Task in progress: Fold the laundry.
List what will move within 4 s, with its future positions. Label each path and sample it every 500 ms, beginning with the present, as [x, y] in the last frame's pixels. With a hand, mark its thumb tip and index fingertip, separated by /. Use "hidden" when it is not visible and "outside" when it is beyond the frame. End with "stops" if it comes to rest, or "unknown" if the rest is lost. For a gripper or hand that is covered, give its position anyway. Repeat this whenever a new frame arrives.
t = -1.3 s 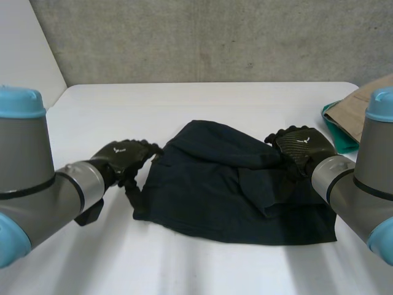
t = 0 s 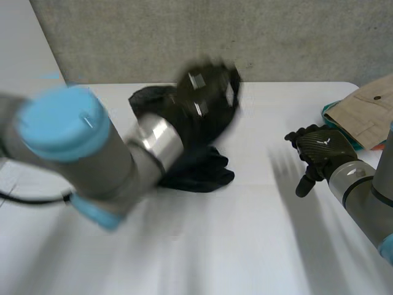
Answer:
dark green shorts: [183, 138] [173, 133] [163, 128] [154, 123] [206, 101] [198, 166] [195, 167] [193, 160] [208, 184]
left robot hand: [233, 101]/[233, 71] [182, 98]/[182, 71] [131, 95]/[131, 71] [80, 92]/[80, 71] outside [114, 89]/[108, 33] [134, 246]/[146, 198] [142, 212]/[149, 187] [114, 212]/[128, 184]
right robot hand: [300, 194]/[287, 138] [287, 167]/[274, 124] [274, 140]/[261, 109] [261, 114]/[249, 95] outside [272, 85]/[266, 28] [285, 206]/[260, 173] [276, 181]/[262, 160] [313, 199]/[295, 183]

